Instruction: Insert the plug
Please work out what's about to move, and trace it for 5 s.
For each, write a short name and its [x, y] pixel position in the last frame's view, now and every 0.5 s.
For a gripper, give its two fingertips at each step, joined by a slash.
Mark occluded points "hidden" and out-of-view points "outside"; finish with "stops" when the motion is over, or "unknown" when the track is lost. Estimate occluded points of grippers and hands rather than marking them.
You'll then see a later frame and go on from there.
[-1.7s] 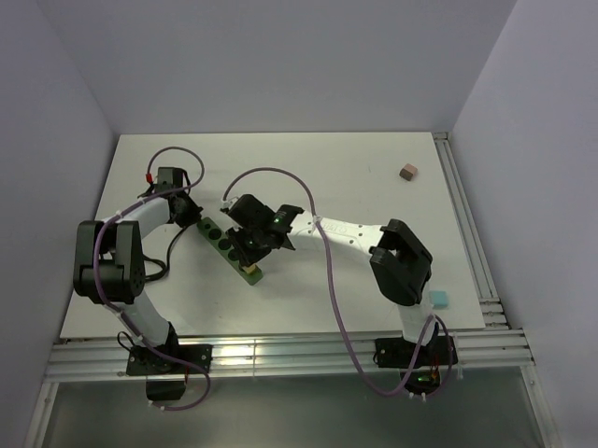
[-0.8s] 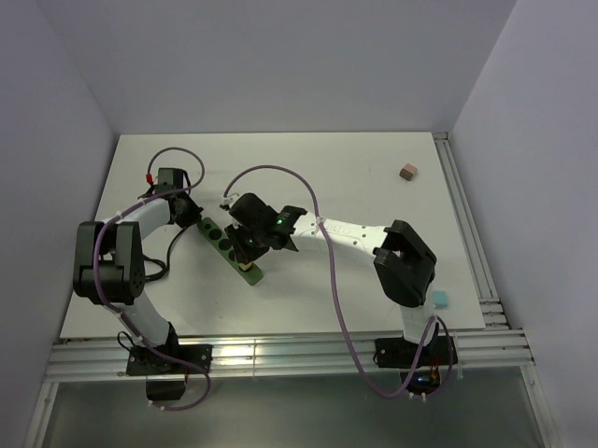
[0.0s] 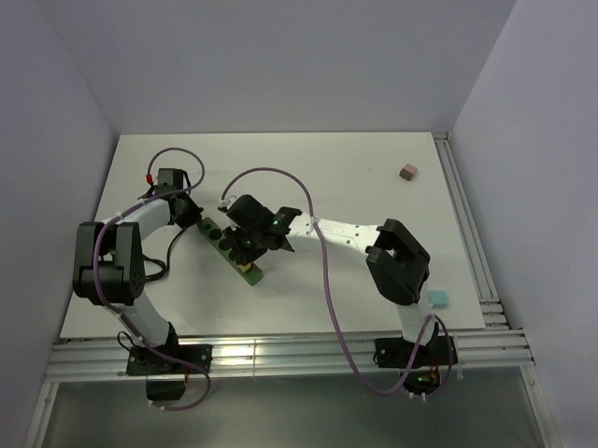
robot's left gripper: [200, 220]/[200, 220] [200, 220]/[200, 220] [200, 220]/[200, 220] [200, 219]/[200, 219] [200, 219]/[200, 219] [202, 218]/[202, 218] [203, 218]/[203, 218] [208, 221]/[208, 221] [209, 221]/[209, 221] [194, 228]/[216, 208] [205, 215]/[227, 197]
robot's right gripper: [238, 262]/[245, 257] [241, 262]/[248, 257] [242, 263]/[249, 258] [242, 264]/[250, 260] [241, 266]/[252, 264] [243, 272]/[255, 271] [248, 280]/[257, 278] [273, 283]/[273, 283] [277, 287]/[289, 278] [296, 237]/[323, 233] [389, 207]/[414, 224]

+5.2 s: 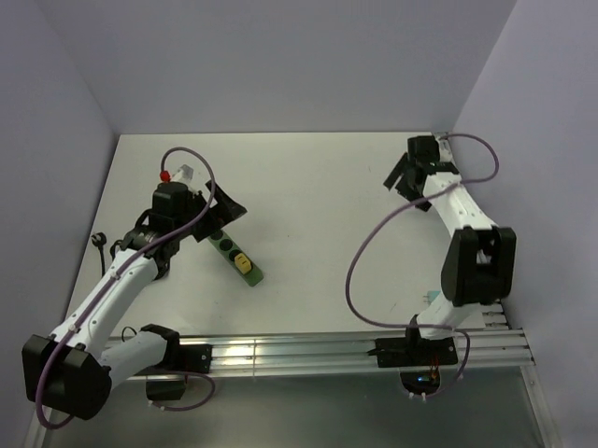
pink plug: hidden [408, 172] [408, 172] hidden hidden [314, 219] [306, 198] [305, 199] [297, 201] [280, 204] [259, 211]
robot's left gripper: [220, 224]/[243, 209] [232, 221]/[254, 211] [243, 227]/[265, 218] [240, 225]/[260, 218] [245, 221]/[256, 218] [242, 223]/[257, 222] [273, 211]/[294, 217] [280, 205]/[301, 211] [286, 205]/[307, 210] [288, 204]/[298, 206] [258, 211]/[264, 214]
robot's right gripper: [392, 190]/[417, 206] [397, 167]/[420, 177] [399, 169]/[414, 175] [403, 173]/[415, 178] [320, 187]/[334, 188] [308, 223]/[318, 229] [297, 199]/[304, 211] [296, 202]/[302, 214] [288, 201]/[295, 214] [278, 202]/[289, 218] [297, 223]/[315, 226]

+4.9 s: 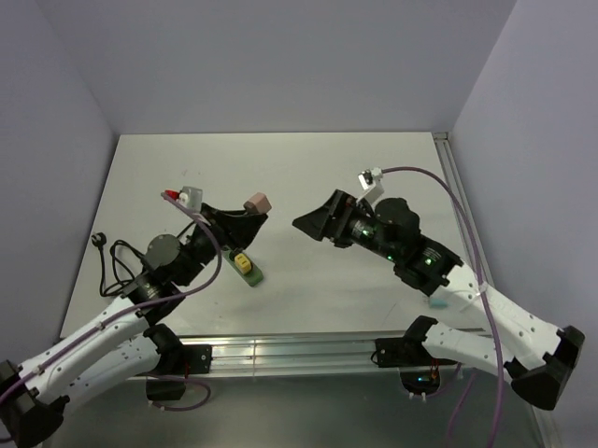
pink plug: [257, 205] [270, 237] [271, 248] [270, 250] [268, 252] [264, 251] [256, 245] [235, 222] [224, 220] [237, 241] [235, 244]
robot's left gripper: [259, 210]/[266, 213] [273, 248]/[274, 253] [274, 254]/[273, 260] [269, 246]/[270, 260] [260, 242]/[263, 253] [258, 244]/[258, 247] [257, 242]/[258, 245] [195, 231]/[212, 224] [182, 247]/[199, 234] [174, 254]/[190, 239] [171, 255]/[187, 240]
robot's right gripper: [293, 220]/[313, 226] [291, 243]/[294, 233] [278, 250]/[279, 239] [273, 251]/[274, 245] [271, 253]/[272, 248] [269, 253]/[270, 245] [263, 249]/[263, 243] [238, 226]/[243, 221] [214, 221]/[222, 216] [234, 242]/[241, 237] [228, 249]/[236, 244]

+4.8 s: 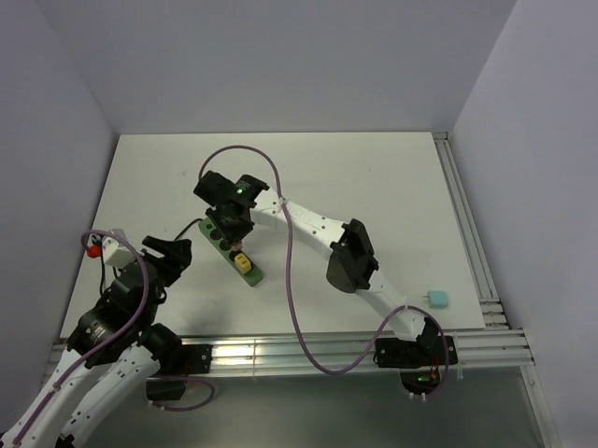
robot's right gripper: [231, 244]/[239, 239] [227, 253]/[234, 248] [230, 253]/[237, 248] [231, 252]/[239, 247] [230, 254]/[238, 249] [230, 254]/[238, 249] [231, 254]/[239, 249] [231, 255]/[238, 250] [229, 254]/[237, 249] [224, 254]/[249, 237] [300, 184]/[333, 183]

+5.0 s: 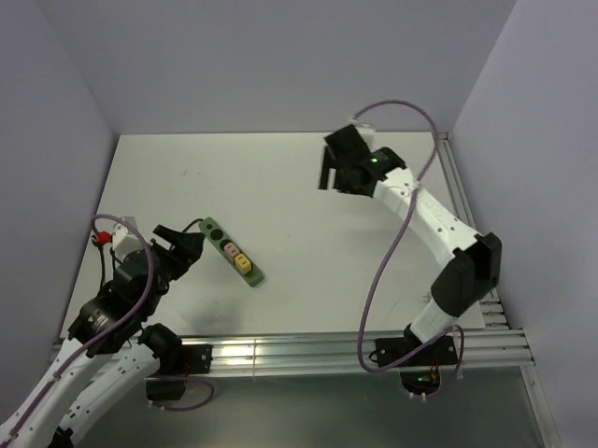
teal plug: [437, 300] [437, 300] [437, 300] [437, 300] [437, 300] [379, 265] [318, 229] [273, 226] [256, 227] [252, 226] [246, 231]
robot's left gripper: [184, 249]/[202, 233] [196, 252]/[216, 237] [203, 257]/[225, 242] [198, 256]/[221, 241] [196, 254]/[220, 241] [196, 253]/[220, 241] [210, 238]/[227, 235] [226, 238]/[243, 236] [235, 224]/[250, 225] [244, 224]/[254, 224] [242, 225]/[246, 225]
robot's right gripper: [327, 186]/[360, 190] [408, 247]/[429, 267] [427, 269]/[446, 296] [420, 285]/[436, 309] [430, 289]/[441, 309] [428, 286]/[436, 298] [330, 213]/[342, 223] [258, 220]/[272, 229] [248, 219]/[260, 231] [245, 218]/[257, 230] [227, 217]/[253, 231]

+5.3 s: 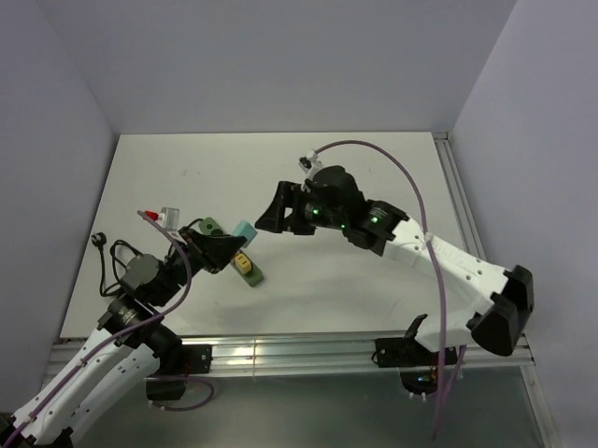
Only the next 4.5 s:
teal plug: [243, 234] [250, 248] [257, 261] [258, 263] [260, 257] [265, 237] [274, 230] [273, 229] [258, 229] [244, 227]
robot's left gripper: [240, 235]/[244, 236] [254, 253]/[255, 258] [256, 259]/[256, 265] [257, 261]/[256, 267] [258, 261]/[258, 266] [207, 227]/[231, 216] [181, 207]/[188, 199] [195, 202]/[195, 202] [207, 214]/[207, 214] [223, 222]/[223, 222]
robot's right gripper: [255, 225]/[277, 226] [275, 266]/[277, 249] [269, 269]/[268, 255] [262, 269]/[260, 259] [258, 265]/[257, 257] [266, 231]/[273, 227] [271, 228]/[280, 225] [270, 228]/[279, 225] [249, 228]/[258, 225] [237, 225]/[246, 221]

